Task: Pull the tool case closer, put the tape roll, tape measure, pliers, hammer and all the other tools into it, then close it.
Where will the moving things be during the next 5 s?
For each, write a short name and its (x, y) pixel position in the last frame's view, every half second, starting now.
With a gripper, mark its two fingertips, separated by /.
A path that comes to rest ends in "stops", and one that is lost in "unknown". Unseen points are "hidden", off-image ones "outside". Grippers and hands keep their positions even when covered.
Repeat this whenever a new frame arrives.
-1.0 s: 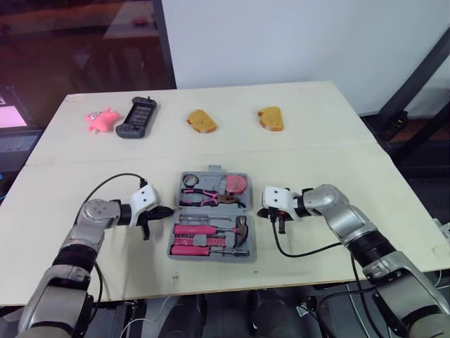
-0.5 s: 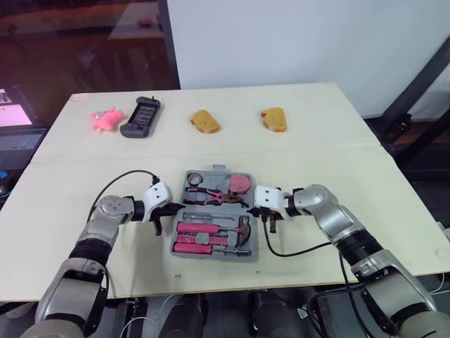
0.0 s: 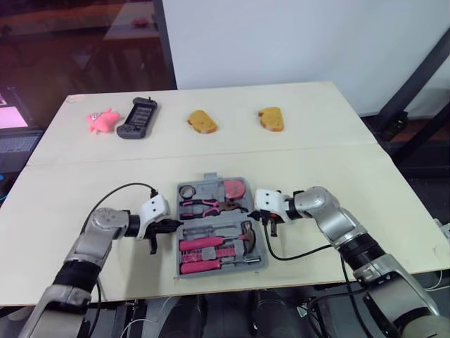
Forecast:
gray tool case: (219, 227) (216, 235) (217, 241) (217, 241) (217, 241) (217, 241) (217, 241) (214, 240) (210, 239) (206, 238) (205, 242)
left gripper: (184, 223)/(183, 225) (181, 230)/(180, 231) (179, 236)/(178, 237) (180, 235)/(179, 237) (177, 236)/(175, 237) (168, 249)/(166, 251) (198, 266)/(197, 268) (206, 269)/(204, 271) (206, 269)/(204, 271) (205, 268)/(204, 270) (182, 261)/(181, 263)
right gripper: (247, 216)/(247, 215) (245, 225)/(246, 223) (245, 230)/(246, 229) (246, 231)/(247, 229) (250, 232)/(248, 230) (270, 228)/(270, 213) (256, 218)/(264, 203) (243, 208)/(251, 199) (232, 198)/(238, 194) (222, 188)/(225, 190) (219, 188)/(222, 190)

